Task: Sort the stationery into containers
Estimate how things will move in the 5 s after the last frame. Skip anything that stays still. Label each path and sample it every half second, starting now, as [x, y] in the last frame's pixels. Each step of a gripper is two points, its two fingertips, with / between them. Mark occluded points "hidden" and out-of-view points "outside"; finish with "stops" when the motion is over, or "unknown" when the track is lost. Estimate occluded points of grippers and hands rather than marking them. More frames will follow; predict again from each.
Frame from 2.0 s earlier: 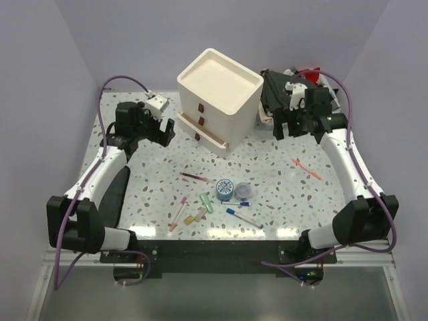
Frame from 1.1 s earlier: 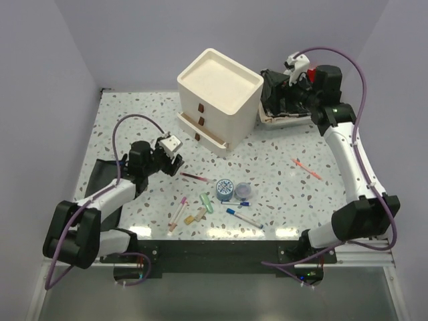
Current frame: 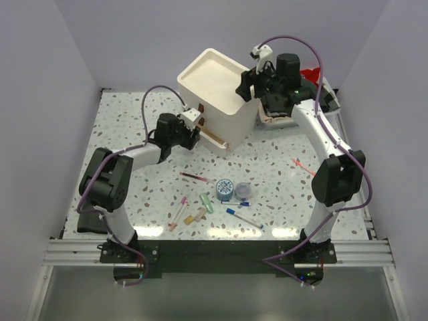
cream bottom drawer: [207, 128] [207, 128] [207, 128] [203, 133] [198, 142] stops
robot's left gripper: [190, 131]/[199, 138] [193, 134]/[201, 141] [196, 136]/[199, 138] [193, 143]/[193, 143] [187, 154]/[187, 154] [171, 149]/[183, 157] [142, 150]/[162, 161] [110, 148]/[131, 147] stops
robot's right gripper: [237, 90]/[250, 81] [237, 90]/[250, 81] [237, 89]/[251, 80] [237, 90]/[251, 81] [239, 93]/[253, 84] [249, 125]/[262, 108] [234, 176]/[234, 154] [204, 209]/[197, 198] [200, 214]/[193, 207] [204, 216]/[199, 211] [192, 188]/[192, 187]

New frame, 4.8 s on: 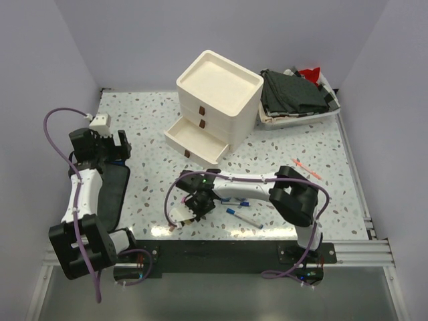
robot's left gripper: [108, 147]/[130, 147] [106, 147]/[128, 144] [105, 144]/[127, 141] [102, 145]/[124, 141] [101, 144]/[123, 140] [101, 146]/[124, 143] [101, 147]/[124, 145] [97, 143]/[120, 141] [98, 144]/[121, 142] [100, 143]/[123, 141] [103, 137]/[126, 136]
robot's right gripper: [202, 211]/[201, 210] [195, 128]/[195, 127] [201, 137]/[202, 135] [197, 145]/[201, 133] [201, 198]/[197, 189] [190, 217]/[184, 209] [190, 222]/[185, 216] [190, 193]/[189, 191] [199, 127]/[200, 125] [196, 140]/[199, 128] [193, 166]/[196, 153]

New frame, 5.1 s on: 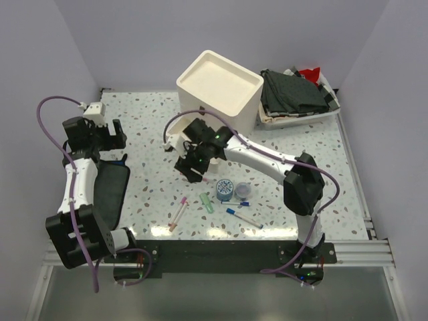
cream bottom drawer: [198, 142] [198, 142] [198, 142] [198, 142] [198, 142] [198, 142] [198, 142] [198, 141] [200, 139] [203, 135] [207, 131]
beige eraser: hidden hidden hidden hidden [210, 151] [210, 151] [210, 151] [211, 150] [213, 148] [216, 144] [217, 142]
small yellow eraser: hidden [203, 144] [203, 144] hidden hidden [203, 144] [203, 144] [203, 144] [205, 142] [208, 137] [211, 135]
light green highlighter: [207, 203] [207, 203] [209, 203] [195, 190] [189, 145] [198, 142] [215, 142] [222, 145] [223, 143] hidden hidden
robot's left gripper: [103, 137]/[126, 136] [103, 139]/[126, 138] [104, 141]/[127, 140] [104, 139]/[126, 139] [118, 140]/[136, 141] [144, 153]/[157, 150] [163, 152]/[166, 150] [178, 151]/[178, 151] [184, 145]/[184, 145] [187, 140]/[187, 140] [191, 135]/[191, 135]
robot's right gripper: [190, 181]/[194, 168] [198, 199]/[207, 188] [202, 199]/[205, 195] [186, 183]/[188, 180] [179, 138]/[181, 134] [187, 134]/[195, 120] [210, 73]/[210, 73] [215, 84]/[215, 84] [209, 91]/[209, 91] [204, 96]/[204, 96] [203, 97]/[203, 97]

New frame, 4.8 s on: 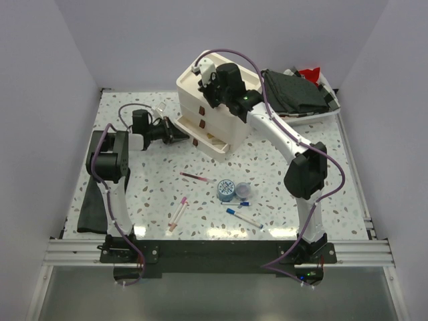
robot's left gripper: [189, 136]/[189, 136] [195, 134]/[195, 134] [197, 134]/[197, 134] [173, 128]/[181, 127] [181, 133]/[194, 144] [184, 127]/[194, 136] [194, 123]/[202, 132] [200, 126]/[201, 127] [198, 130]/[198, 130] [185, 135]/[196, 147] [189, 128]/[204, 139]
robot's right gripper: [203, 96]/[203, 96] [202, 97]/[202, 97] [200, 98]/[200, 98] [202, 96]/[215, 85] [207, 98]/[221, 86] [210, 99]/[224, 88] [210, 99]/[224, 88] [210, 99]/[223, 88] [208, 98]/[221, 87] stops

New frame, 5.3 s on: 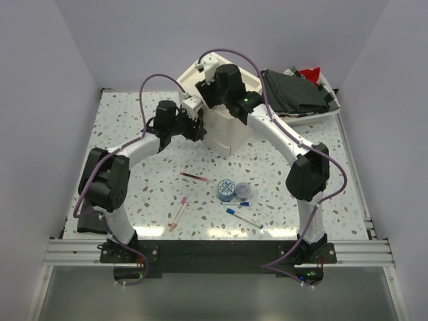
cream middle drawer: [211, 116] [211, 116] [209, 118] [204, 123] [197, 130] [194, 133] stops
robot's left gripper: [198, 124]/[207, 131] [203, 128]/[203, 128] [198, 129]/[198, 129] [190, 138]/[190, 138] [177, 148]/[177, 148] [171, 153]/[171, 153] [167, 157]/[167, 157] [141, 150]/[162, 162] [128, 151]/[153, 160] [112, 147]/[137, 151] [109, 147]/[135, 150]
robot's right gripper: [207, 96]/[220, 86] [206, 95]/[219, 85] [206, 94]/[219, 84] [206, 94]/[219, 84] [206, 94]/[219, 84] [206, 94]/[219, 84] [206, 94]/[219, 84] [217, 106]/[232, 93] [243, 174]/[249, 156] [245, 191]/[249, 171] [241, 196]/[244, 175]

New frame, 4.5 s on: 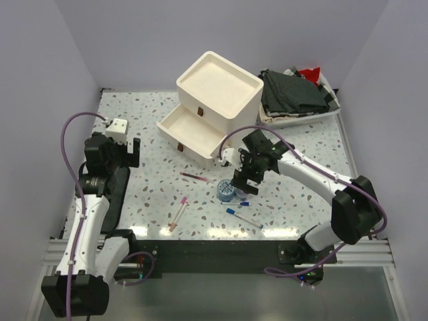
clear purple round tub: [243, 191] hidden hidden hidden hidden hidden hidden hidden [204, 142] stops
robot's right gripper: [245, 192]/[249, 171] [241, 197]/[244, 176] [239, 198]/[243, 179] [246, 195]/[247, 181] [227, 153]/[231, 137] [202, 140]/[205, 125] [205, 146]/[207, 132] [205, 144]/[210, 126] [235, 174]/[240, 155] [221, 194]/[229, 174] [220, 199]/[229, 179]

